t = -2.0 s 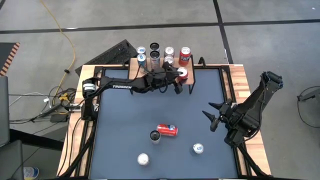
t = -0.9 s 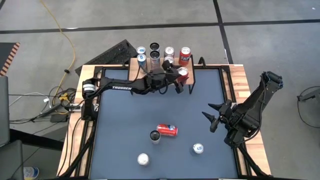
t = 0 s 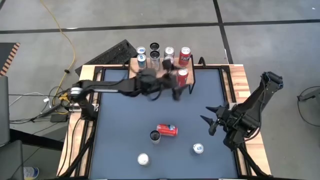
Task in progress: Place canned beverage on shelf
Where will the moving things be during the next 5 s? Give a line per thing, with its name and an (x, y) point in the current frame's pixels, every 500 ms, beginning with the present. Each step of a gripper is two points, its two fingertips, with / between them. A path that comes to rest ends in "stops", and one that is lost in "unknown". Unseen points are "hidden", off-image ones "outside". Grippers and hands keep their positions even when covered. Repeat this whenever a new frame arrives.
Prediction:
robot's left gripper: (187, 68)/(191, 82) (143, 93)/(142, 111) (125, 118)/(126, 132) (114, 123)/(114, 134) (106, 115)/(108, 123) (108, 111)/(109, 118) stops
robot's right gripper: (201, 115)/(206, 107) (192, 108)/(196, 102) (187, 99)/(187, 99) (182, 98)/(182, 98) (182, 92)/(182, 92) (179, 87)/(179, 87) (179, 79)/(179, 79) (182, 72)/(182, 72) (184, 80)/(187, 70) (181, 76)/(185, 64) (182, 74)/(186, 63)

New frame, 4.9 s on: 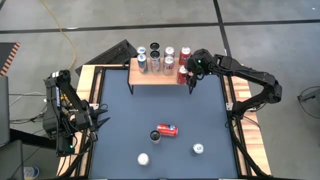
red Fanta can: (182, 75) (182, 73) (183, 73) (185, 73) (184, 70) (184, 68) stops
robot's right gripper: (182, 75)/(186, 64) (181, 75)/(185, 65) (179, 77)/(183, 67) (183, 73)/(190, 66) (181, 71)/(190, 65) (181, 68)/(190, 63) (179, 68)/(189, 62) (179, 64)/(189, 58) (190, 74)/(195, 69) (185, 78)/(185, 78) (182, 78)/(182, 78)

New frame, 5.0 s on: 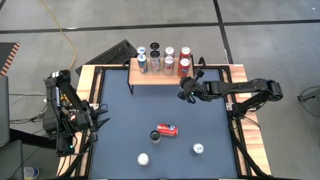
robot's left gripper: (109, 114)/(110, 120) (109, 113)/(110, 120) (109, 113)/(110, 120) (109, 113)/(110, 119) (112, 108)/(115, 114) (109, 101)/(111, 107) (111, 106)/(112, 113) (116, 118)/(115, 126) (115, 115)/(113, 122) stops
robot's right gripper: (182, 78)/(182, 78) (182, 72)/(182, 72) (182, 68)/(182, 68) (177, 75)/(177, 75) (192, 82)/(192, 82) (206, 87)/(206, 86) (197, 92)/(197, 92) (197, 84)/(197, 84) (186, 77)/(186, 77) (180, 75)/(180, 75) (180, 73)/(180, 73)

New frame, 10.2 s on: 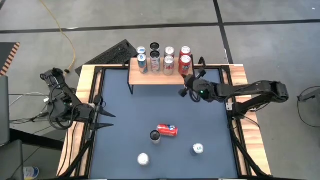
slim blue and silver can: (197, 149) (197, 149) (197, 149) (197, 149) (197, 149) (197, 148) (197, 148) (197, 148) (196, 148) (195, 143) hidden
robot's left gripper: (116, 117)/(114, 124) (122, 120)/(120, 130) (122, 122)/(120, 134) stops
robot's right gripper: (182, 74)/(182, 74) (190, 105)/(191, 102) (196, 144)/(197, 132) (198, 150)/(201, 139) (197, 152)/(200, 140) (195, 152)/(198, 141) (197, 153)/(201, 142) (197, 149)/(201, 139) (198, 145)/(200, 139) (199, 142)/(200, 135) (193, 124)/(194, 116)

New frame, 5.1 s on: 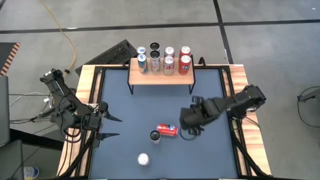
slim blue and silver can: hidden (170, 98) (169, 83) (169, 76) (171, 75) stops
robot's left gripper: (122, 121)/(120, 134) (121, 120)/(119, 133) (120, 118)/(118, 130) (120, 118)/(118, 130) (123, 114)/(121, 126) stops
robot's right gripper: (190, 119)/(191, 112) (173, 98)/(173, 91) (170, 81)/(171, 74) (173, 73)/(175, 67) (174, 74)/(176, 67) (173, 75)/(174, 66) (172, 75)/(174, 66) (171, 73)/(173, 64) (173, 73)/(175, 65) (173, 73)/(175, 64) (172, 71)/(174, 61)

